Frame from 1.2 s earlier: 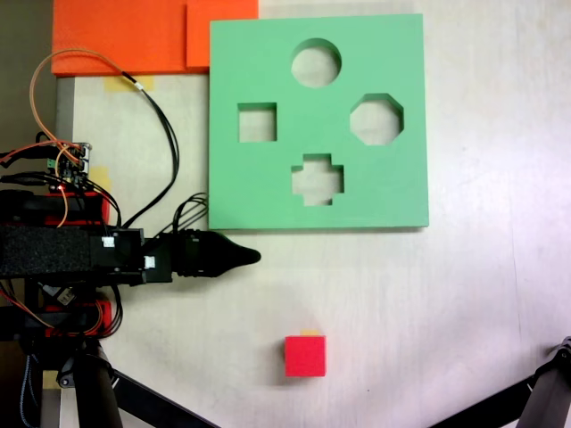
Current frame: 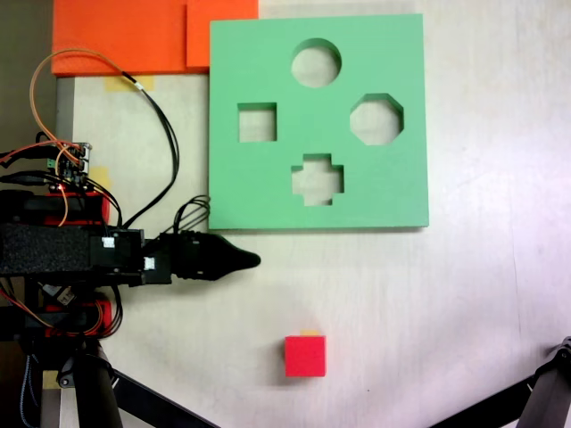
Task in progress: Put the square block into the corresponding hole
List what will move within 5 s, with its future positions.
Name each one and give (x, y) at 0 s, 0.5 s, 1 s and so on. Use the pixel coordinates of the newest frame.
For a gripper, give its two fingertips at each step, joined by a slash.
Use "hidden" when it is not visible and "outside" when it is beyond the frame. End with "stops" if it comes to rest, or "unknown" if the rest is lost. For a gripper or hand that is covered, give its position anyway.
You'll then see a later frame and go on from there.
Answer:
red square block: (305, 355) (305, 355) (305, 355) (305, 355) (305, 355) (305, 351) (302, 334) (290, 321) (282, 250) (251, 152) (242, 131)
black robot gripper: (259, 259)/(260, 261) (235, 266)/(231, 298) (235, 274)/(229, 332) (273, 282)/(266, 363) (299, 295)/(294, 386) (307, 312)/(304, 388) (303, 314)/(301, 355) (291, 299)/(287, 341) (277, 224)/(272, 267) (247, 125)/(245, 168) (239, 103)/(235, 147)

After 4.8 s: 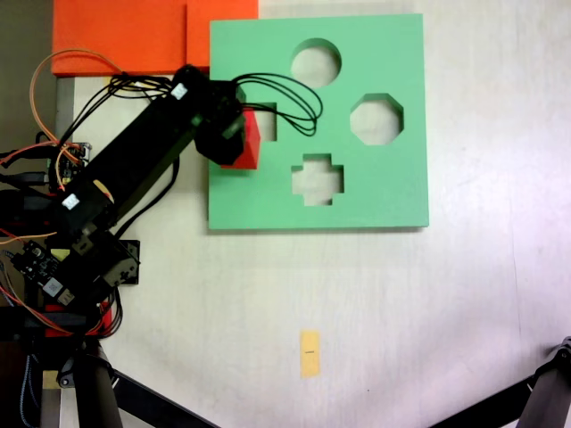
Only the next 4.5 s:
red square block: (236, 138) (250, 119) (252, 110) (252, 112) stops
black robot gripper: (234, 111)/(229, 154) (248, 93)/(244, 137) (250, 84)/(246, 128) (251, 82)/(248, 139) (252, 80)/(249, 150) (253, 78)/(251, 160) (245, 155)/(283, 212) (287, 262)/(288, 265) (259, 258)/(260, 260) (259, 258)/(260, 260)

